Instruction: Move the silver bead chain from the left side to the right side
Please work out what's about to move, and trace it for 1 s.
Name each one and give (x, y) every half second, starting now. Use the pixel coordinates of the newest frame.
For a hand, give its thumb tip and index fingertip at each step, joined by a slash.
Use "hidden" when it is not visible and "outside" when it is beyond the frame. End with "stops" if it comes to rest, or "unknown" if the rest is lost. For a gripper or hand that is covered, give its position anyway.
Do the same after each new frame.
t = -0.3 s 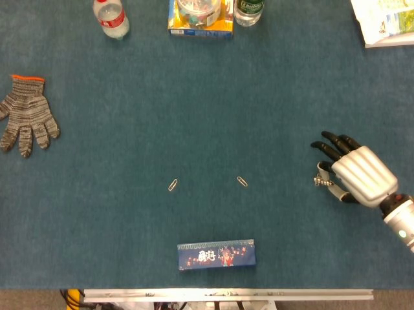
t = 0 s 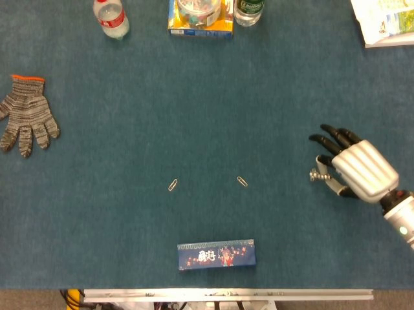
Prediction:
silver bead chain: (320, 176) (322, 122) (306, 101)
five-fingered robot hand: (326, 180)/(323, 173) (328, 128)/(327, 121) (335, 105)/(322, 63)

